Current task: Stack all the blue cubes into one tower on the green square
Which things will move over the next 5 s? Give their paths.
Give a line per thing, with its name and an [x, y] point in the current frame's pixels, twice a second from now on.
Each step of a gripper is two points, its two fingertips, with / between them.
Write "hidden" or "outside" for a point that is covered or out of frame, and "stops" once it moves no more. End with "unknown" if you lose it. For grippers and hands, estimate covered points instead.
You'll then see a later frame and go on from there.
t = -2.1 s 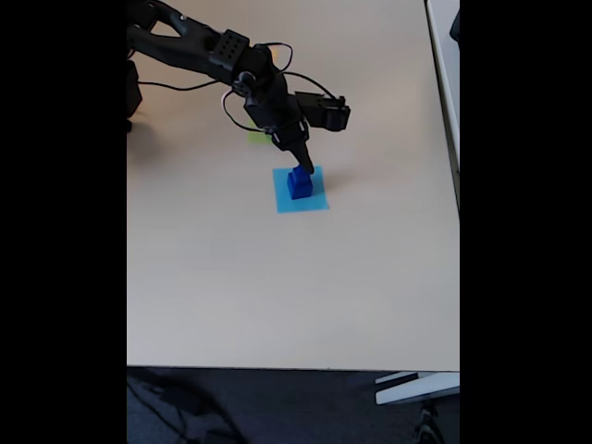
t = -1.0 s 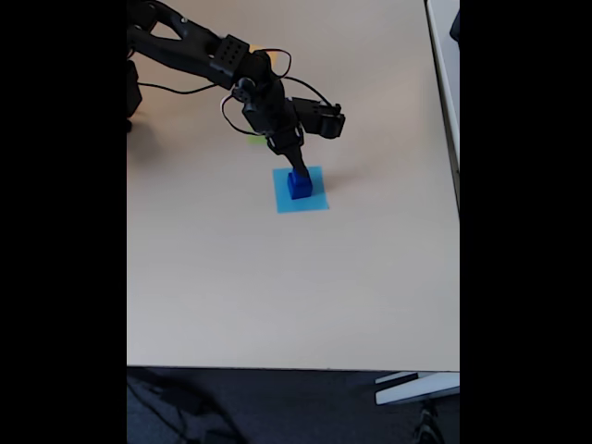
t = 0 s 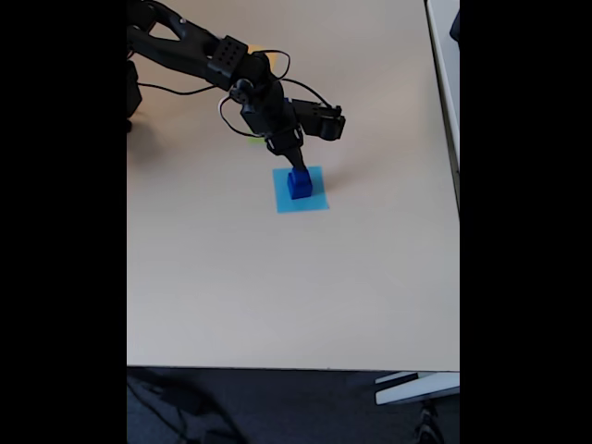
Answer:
gripper: [302, 162]/[303, 167] [301, 163]/[301, 165] [298, 158]/[298, 160] [301, 155]/[302, 157] [308, 139]/[309, 141] [312, 82]/[312, 84] [300, 69]/[301, 71] [298, 88]/[298, 90] [291, 95]/[291, 97] [288, 99]/[288, 101] [286, 104]/[286, 106]

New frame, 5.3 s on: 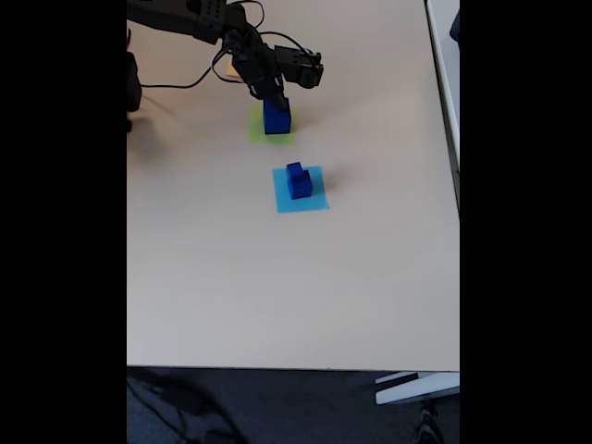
gripper: [286, 104]/[286, 106] [286, 104]/[286, 106] [288, 104]/[289, 109] [298, 98]/[301, 108] [323, 95]/[327, 104] [315, 114]/[319, 131] [303, 136]/[307, 161] [297, 149]/[300, 173] [293, 156]/[296, 178] [291, 161]/[295, 184] [294, 164]/[298, 186]

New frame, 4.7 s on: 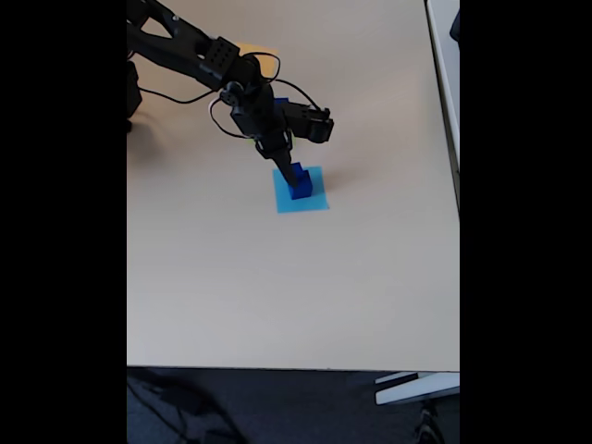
small blue cube: [295, 172] [295, 172] [295, 171] [294, 161] [292, 121] [290, 82] [283, 48] [264, 43] [259, 50] [256, 55] [253, 58]
gripper: [293, 162]/[297, 185] [295, 165]/[299, 185] [297, 166]/[299, 179] [296, 165]/[297, 172] [298, 157]/[299, 163] [303, 104]/[305, 110] [281, 46]/[281, 53] [264, 42]/[262, 49] [267, 47]/[266, 53] [256, 55]/[255, 61] [256, 55]/[255, 61]

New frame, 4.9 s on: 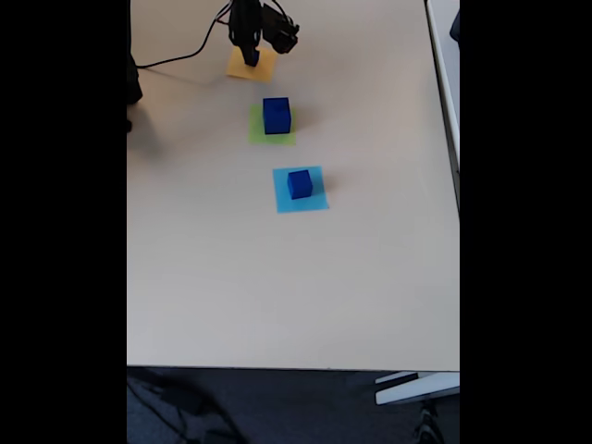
gripper: [255, 55]/[254, 61] [256, 55]/[255, 62] [258, 55]/[256, 65] [281, 51]/[283, 64] [301, 63]/[307, 79] [292, 81]/[296, 96] [291, 89]/[294, 104] [286, 92]/[289, 107] [283, 97]/[286, 111] [282, 98]/[284, 110] [281, 98]/[282, 104]

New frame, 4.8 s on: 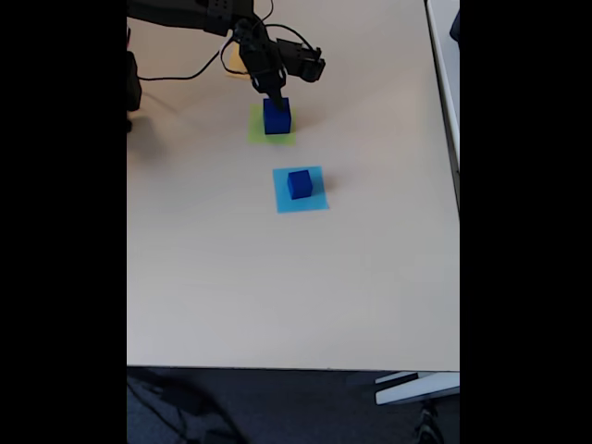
gripper: [281, 98]/[283, 108] [281, 98]/[281, 101] [281, 91]/[281, 93] [270, 63]/[270, 65] [260, 53]/[260, 55] [259, 50]/[258, 52] [258, 52]/[258, 54] [256, 54]/[256, 56] [257, 54]/[256, 58] [258, 55]/[257, 63] [258, 56]/[257, 63]

